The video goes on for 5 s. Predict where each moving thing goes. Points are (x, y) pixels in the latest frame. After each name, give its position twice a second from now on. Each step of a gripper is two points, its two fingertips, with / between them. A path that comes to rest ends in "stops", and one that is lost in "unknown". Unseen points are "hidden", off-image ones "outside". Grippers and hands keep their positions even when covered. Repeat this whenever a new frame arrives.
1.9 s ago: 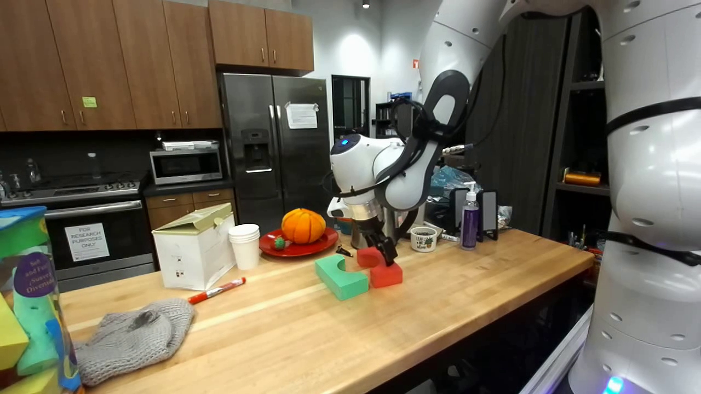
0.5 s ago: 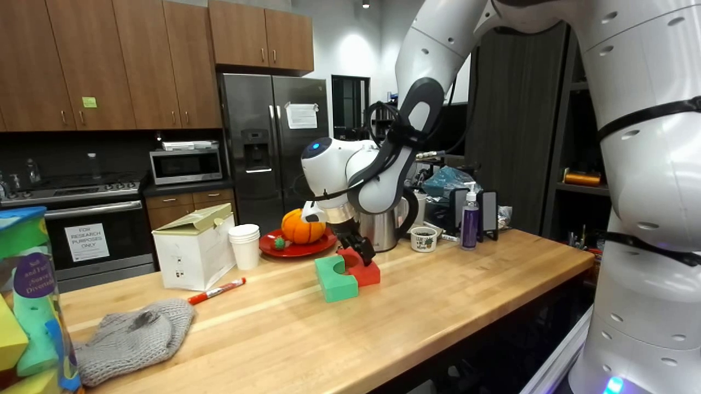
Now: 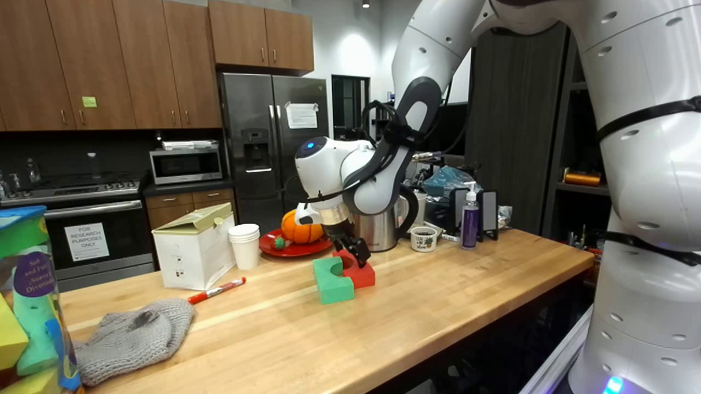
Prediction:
gripper: (341, 250)/(362, 265) (340, 250)/(362, 265) (339, 251)/(361, 265) (338, 250)/(359, 265) (334, 241)/(353, 261) (335, 236)/(354, 257) (318, 244)/(339, 267) (314, 245)/(332, 270) (319, 249)/(332, 274) (315, 250)/(325, 275) (315, 253)/(324, 279)

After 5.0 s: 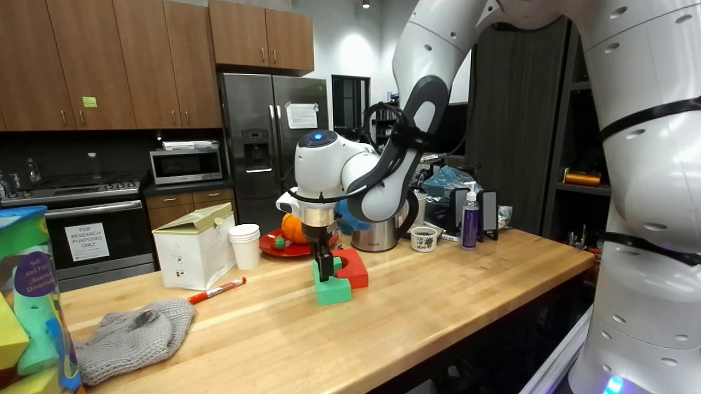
gripper: (315, 253)/(324, 279) (315, 253)/(322, 279) (315, 253)/(321, 279) (314, 247)/(316, 274) (320, 246)/(319, 273) (317, 248)/(314, 274) (314, 249)/(309, 272) (317, 258)/(313, 280) stops

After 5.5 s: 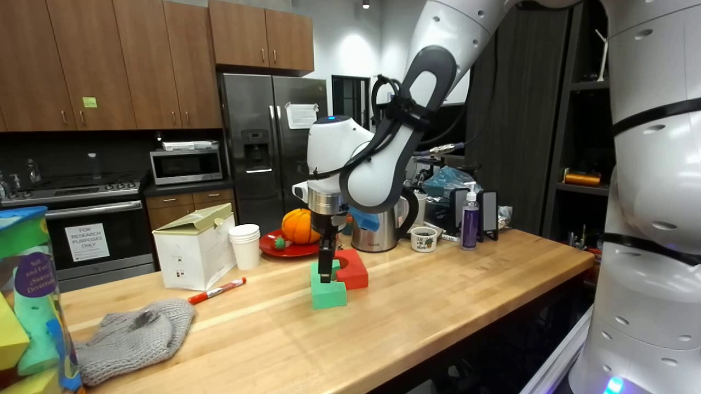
green foam arch block: (328, 283) (328, 283) (328, 283) (328, 283) (327, 283) (325, 283) (324, 283) (321, 284) (317, 284) stops
gripper: (329, 256)/(326, 281) (330, 259)/(328, 283) (330, 260)/(329, 283) (328, 262)/(327, 283) (324, 270)/(323, 291) (324, 271)/(323, 291) (320, 272)/(322, 291) (316, 272)/(321, 291) (310, 273)/(321, 292) (305, 274)/(320, 292) (301, 272)/(316, 291)

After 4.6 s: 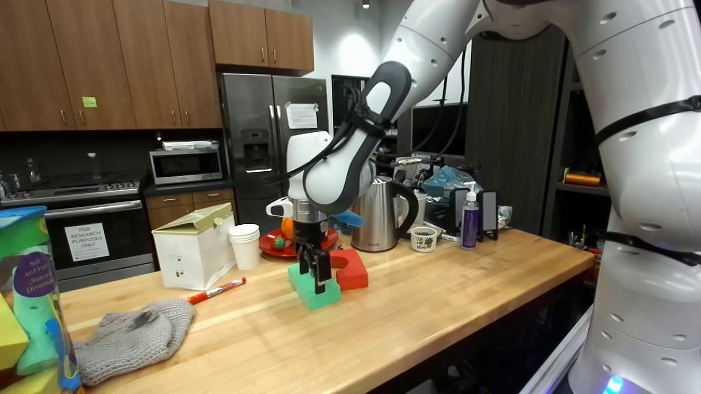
gripper: (305, 274)/(320, 292) (298, 269)/(313, 289) (294, 240)/(305, 263) (320, 221)/(321, 243) (342, 225)/(343, 245) (356, 234)/(360, 252) (356, 240)/(360, 259) (351, 244)/(357, 263) (347, 243)/(353, 263) (347, 246)/(353, 265) (348, 250)/(354, 268)

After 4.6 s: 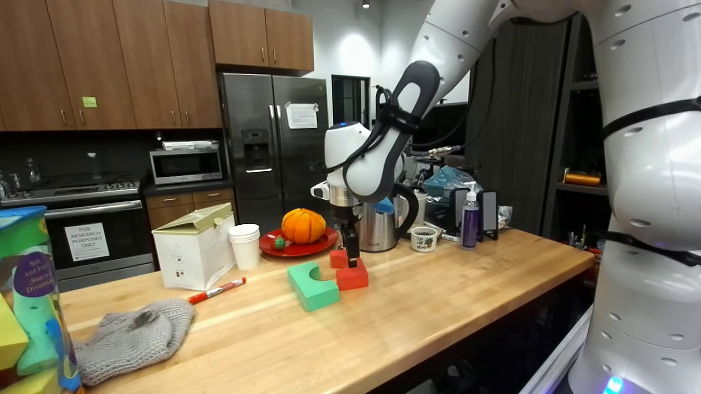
gripper: (347, 247)/(353, 266) (348, 250)/(354, 268) (348, 251)/(355, 268) (347, 253)/(354, 269) (346, 255)/(355, 269) (347, 256)/(358, 269) (348, 258)/(362, 271) (345, 260)/(361, 274) (338, 262)/(358, 276) stops

